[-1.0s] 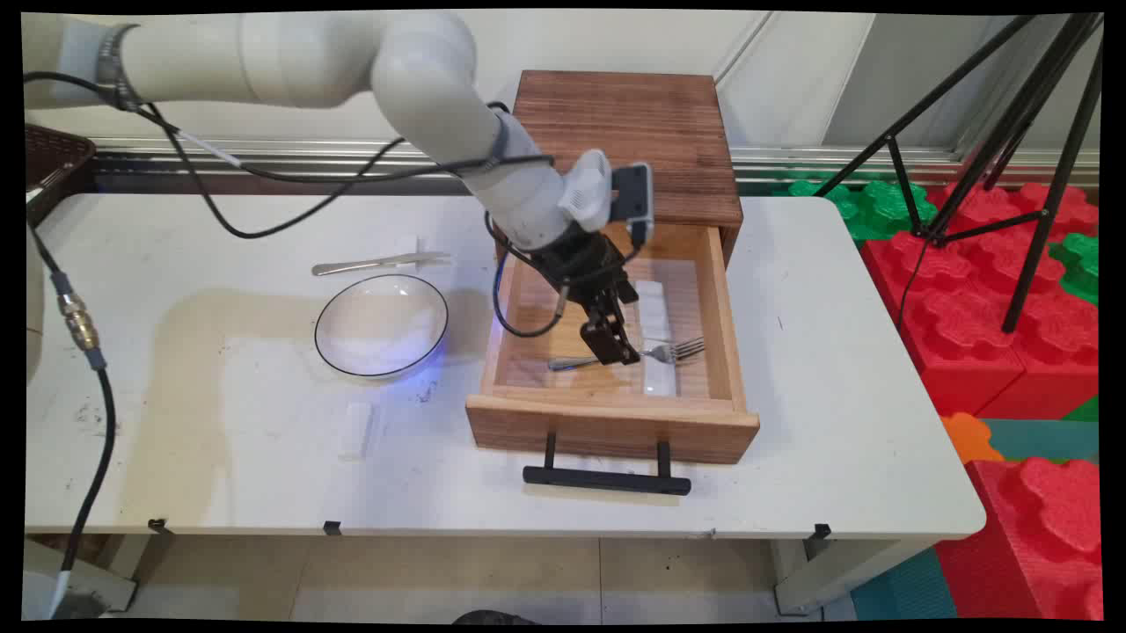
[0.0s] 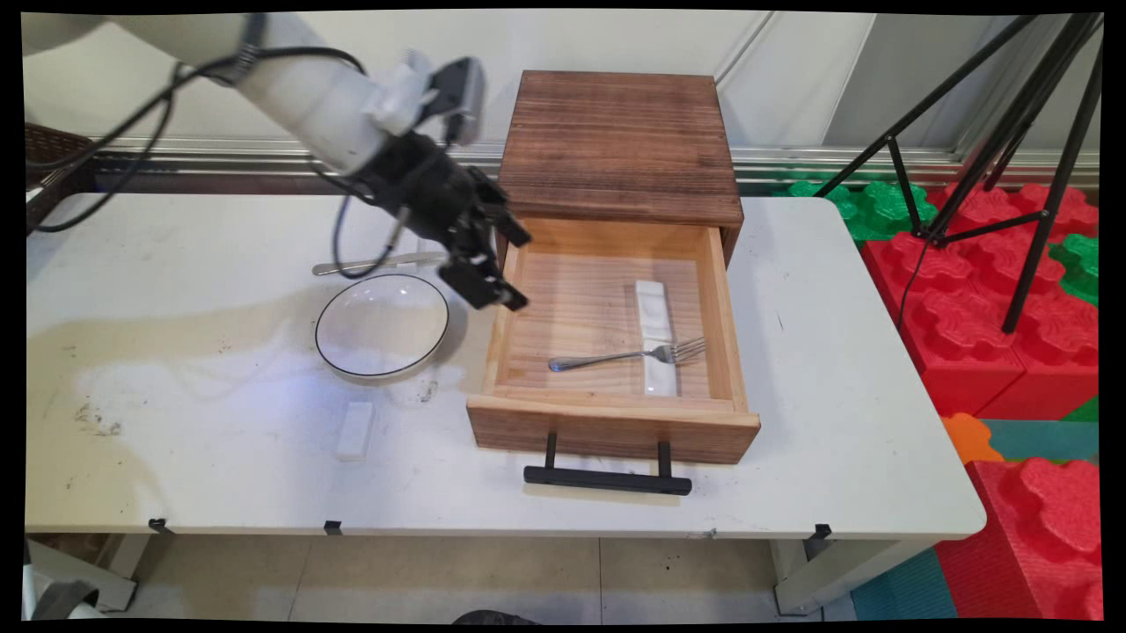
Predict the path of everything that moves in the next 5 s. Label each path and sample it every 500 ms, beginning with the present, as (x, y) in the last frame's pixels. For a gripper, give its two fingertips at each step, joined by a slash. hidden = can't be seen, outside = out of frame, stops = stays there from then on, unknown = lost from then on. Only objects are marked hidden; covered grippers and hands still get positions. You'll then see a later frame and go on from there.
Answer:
black robot gripper: (521, 304)/(524, 241) (441, 292)/(446, 230) (386, 282)/(389, 222) (369, 261)/(365, 205) (372, 245)/(365, 193) (373, 246)/(368, 196) (371, 253)/(369, 206) (372, 259)/(372, 218) (376, 262)/(376, 230) (380, 266)/(380, 242) (380, 261)/(380, 242)

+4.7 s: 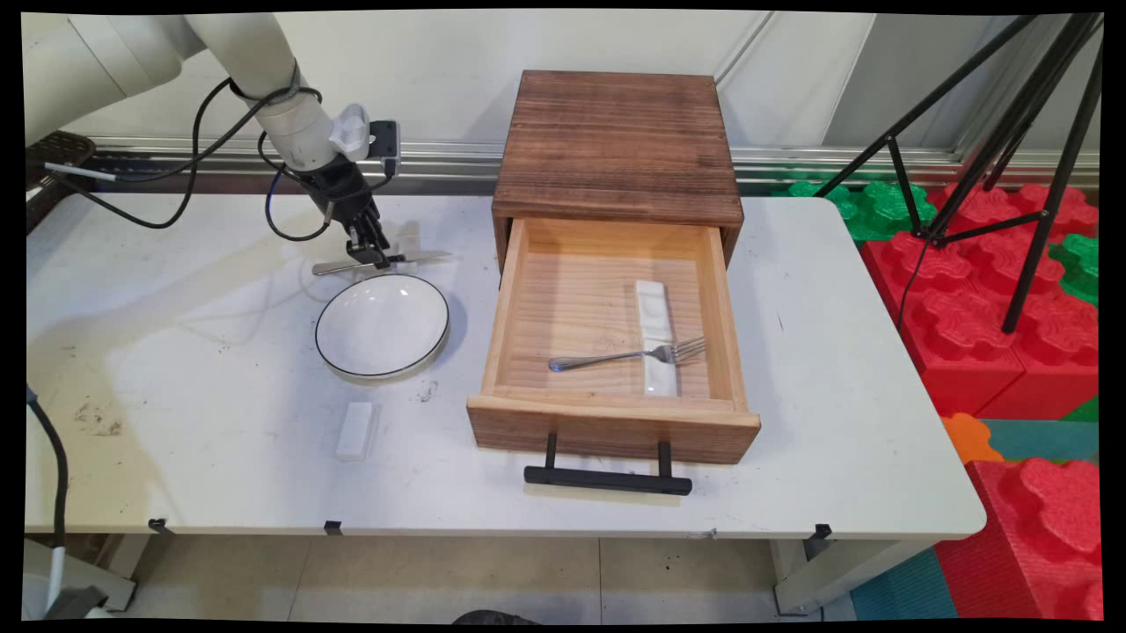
silver table knife: (380, 262) (377, 252) (374, 242) (377, 225) (403, 180) (432, 141) (495, 165) (559, 188) (615, 213) (622, 241) (625, 266)
black robot gripper: (382, 267)/(382, 246) (379, 258)/(379, 241) (377, 248)/(377, 235) (380, 232)/(380, 222) (405, 188)/(405, 178) (433, 149)/(433, 139) (495, 174)/(495, 163) (556, 198)/(556, 187) (610, 223)/(610, 211) (617, 251)/(617, 238) (621, 275)/(621, 262)

